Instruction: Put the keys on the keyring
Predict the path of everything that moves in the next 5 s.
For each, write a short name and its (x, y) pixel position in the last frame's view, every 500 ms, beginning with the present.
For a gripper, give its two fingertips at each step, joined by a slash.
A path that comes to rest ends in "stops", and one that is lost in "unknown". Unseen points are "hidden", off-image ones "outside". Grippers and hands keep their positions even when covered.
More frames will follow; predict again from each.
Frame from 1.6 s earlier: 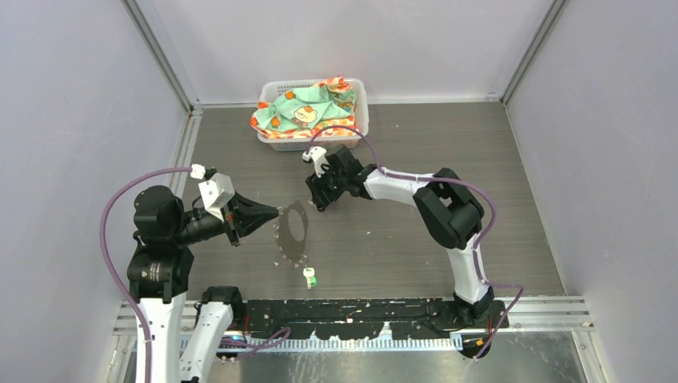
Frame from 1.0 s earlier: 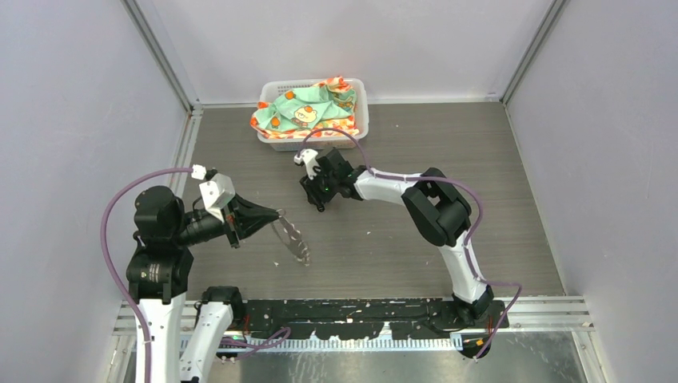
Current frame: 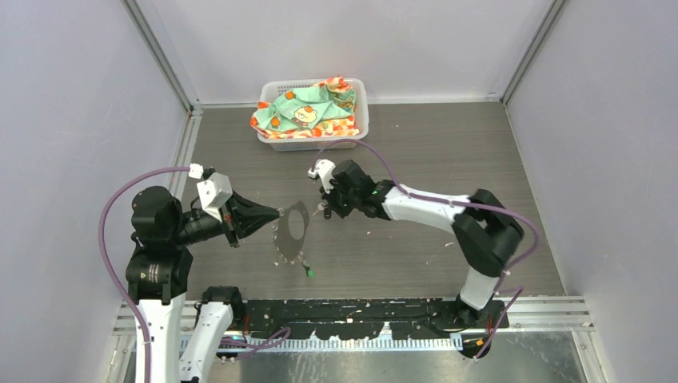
key with black tag: (325, 212) (325, 213) (325, 214) (325, 212) (329, 208) (343, 220) (339, 227) stops
key with green tag: (307, 270) (303, 259) (299, 248) (302, 262) (289, 253) (297, 261) (297, 250) (295, 255) (300, 261) (298, 253) (294, 257)
robot's right gripper: (331, 207)/(331, 207) (334, 221)/(344, 211) (320, 208)/(330, 198) (323, 210)/(328, 203) (325, 206)/(325, 206) (338, 206)/(338, 206) (345, 217)/(356, 206) (339, 216)/(347, 206) (337, 223)/(342, 215) (335, 225)/(338, 219) (336, 225)/(338, 221)

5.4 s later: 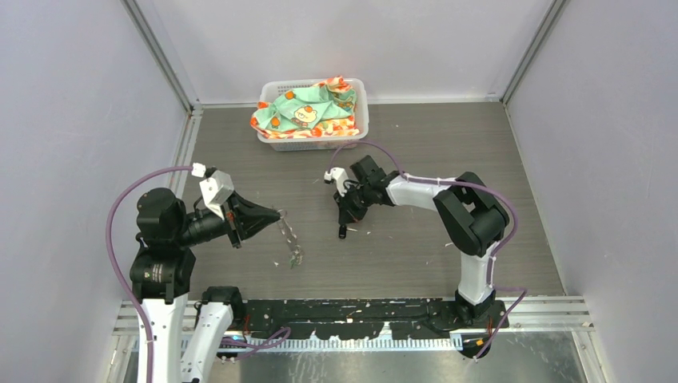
large metal keyring plate: (289, 236) (289, 236) (289, 234) (289, 227) stops
key with green tag: (293, 261) (294, 256) (295, 257) (298, 248) stops
robot's right gripper: (341, 223)/(341, 223) (330, 228)/(330, 228) (344, 222)/(369, 204) (348, 218)/(367, 209) (342, 227)/(358, 220) (335, 246)/(351, 238) (348, 220)/(360, 213) (349, 225)/(357, 218) (347, 222)/(350, 220) (348, 223)/(348, 223) (344, 219)/(344, 218)

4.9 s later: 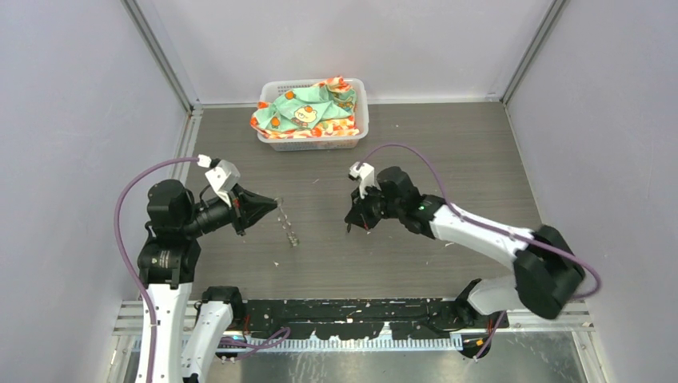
large metal keyring plate: (286, 222) (300, 234) (303, 231) (306, 237) (309, 240) (304, 244) (312, 243) (307, 234) (307, 233) (308, 232) (306, 227)
key with black tag: (349, 226) (331, 239) (317, 235) (309, 231) (310, 233) (328, 239) (327, 243) (318, 233) (315, 225) (310, 223) (308, 221)
key with green tag: (295, 242) (303, 256) (302, 246) (315, 256) (315, 260) (305, 268) (325, 271) (310, 254) (307, 253) (315, 255) (311, 246)
robot's left gripper: (276, 201)/(277, 201) (292, 214)/(292, 214) (296, 215)/(297, 216) (298, 216)/(298, 217) (300, 220)/(300, 220) (301, 233)/(301, 233) (303, 229)/(303, 230) (302, 215)/(302, 216) stops
robot's right gripper: (347, 220)/(347, 220) (330, 229)/(330, 229) (314, 225)/(314, 225) (306, 221)/(306, 221) (305, 223)/(305, 223) (330, 229)/(330, 229) (323, 233)/(323, 233) (316, 224)/(316, 224) (311, 216)/(311, 216) (306, 212)/(306, 212) (305, 211)/(305, 210)

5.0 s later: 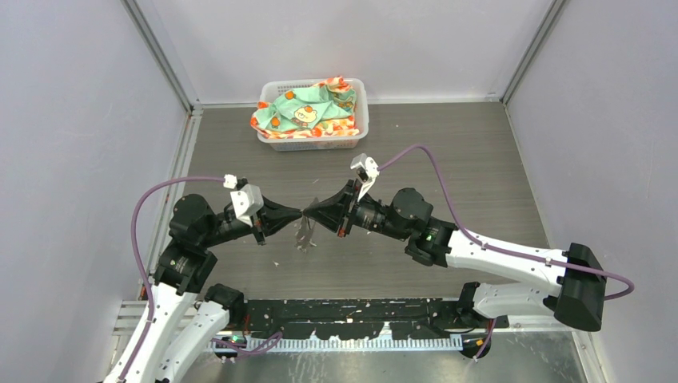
key with black tag: (308, 221) (308, 220) (308, 219) (310, 220) (308, 222) (311, 223) (315, 223) (319, 223) (316, 228) stops
key with green tag: (310, 245) (305, 252) (317, 251) (308, 248) (302, 249) (313, 252) (316, 250) (321, 255) (312, 260) (316, 264) (320, 260)
robot's right gripper: (305, 210)/(305, 210) (305, 207)/(305, 207) (305, 206)/(305, 206) (307, 205)/(307, 204) (309, 207)/(309, 207) (311, 212)/(314, 210) (325, 216)/(332, 206) (325, 216)/(329, 194) (316, 226)/(315, 209) (311, 224)/(311, 211) (311, 220)/(311, 218)

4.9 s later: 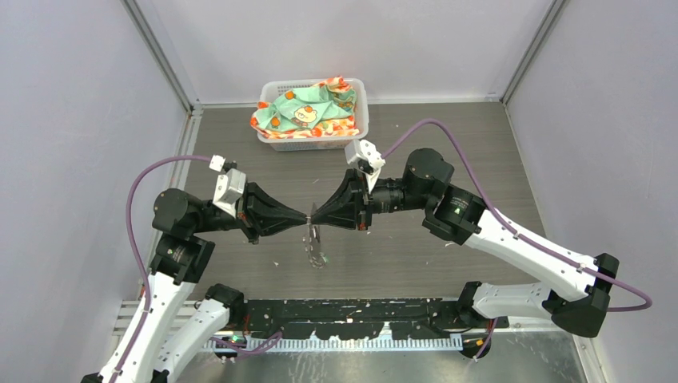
large metal keyring plate: (314, 237) (309, 244) (319, 249) (350, 308) (351, 309) (351, 309) (350, 308) (347, 304) (332, 271) (321, 245) (322, 234)
key with black tag: (317, 232) (314, 235) (320, 234) hidden hidden hidden hidden hidden (344, 292) (339, 275) (332, 265)
key with green tag: (322, 259) (314, 263) (329, 264) (328, 273) (327, 274) (327, 274) (327, 274) (322, 271) (308, 243) (300, 219) (303, 204)
robot's left gripper: (307, 215)/(307, 216) (307, 215)/(307, 217) (311, 215)/(310, 223) (308, 230)/(307, 240) (311, 248)/(306, 265) (309, 253)/(303, 269) (297, 232)/(297, 246) (292, 219)/(294, 233) (291, 215)/(293, 229) (290, 217)/(292, 231) (306, 241)/(302, 255)
robot's right gripper: (311, 220)/(311, 218) (311, 218)/(311, 218) (311, 220)/(311, 220) (320, 227)/(322, 220) (358, 281)/(371, 272) (368, 313)/(381, 309) (346, 288)/(353, 284) (337, 290)/(345, 286) (319, 252)/(329, 249) (300, 223)/(318, 217) (339, 231)/(360, 222)

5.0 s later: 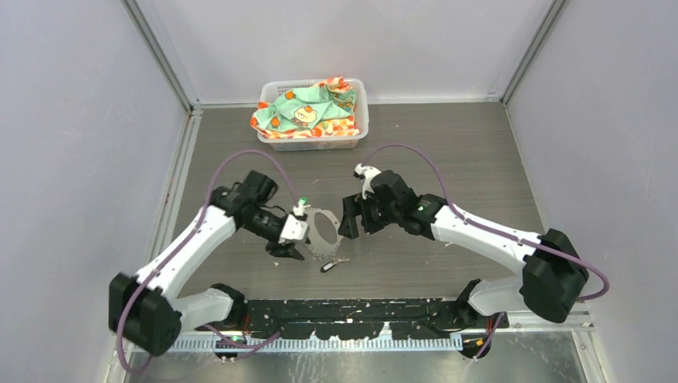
large metal keyring plate: (322, 233) (320, 233) (319, 233) (319, 233) (319, 233) (320, 232) (336, 231) (356, 230) (346, 217) stops
key with black tag: (332, 264) (332, 264) (332, 264) (332, 264) (332, 264) (332, 260) (342, 241) (356, 218) (351, 207) stops
key with green tag: (303, 203) hidden hidden hidden hidden hidden hidden (372, 251) (337, 228) (334, 230) (349, 233)
robot's left gripper: (310, 244)/(305, 258) (337, 240)/(330, 249) (339, 248)/(330, 256) (338, 256)/(332, 261) (336, 255)/(333, 258) (337, 253)/(336, 254) (344, 229)/(344, 230) (349, 208)/(349, 209) (345, 196)/(345, 197) (344, 190)/(345, 190) (344, 188)/(344, 189)
robot's right gripper: (341, 231)/(362, 223) (368, 227)/(393, 224) (376, 219)/(400, 220) (379, 221)/(402, 222) (377, 223)/(399, 224) (376, 222)/(397, 224) (373, 216)/(393, 215) (372, 211)/(387, 200) (361, 201)/(367, 189) (352, 194)/(355, 186) (344, 196)/(348, 191)

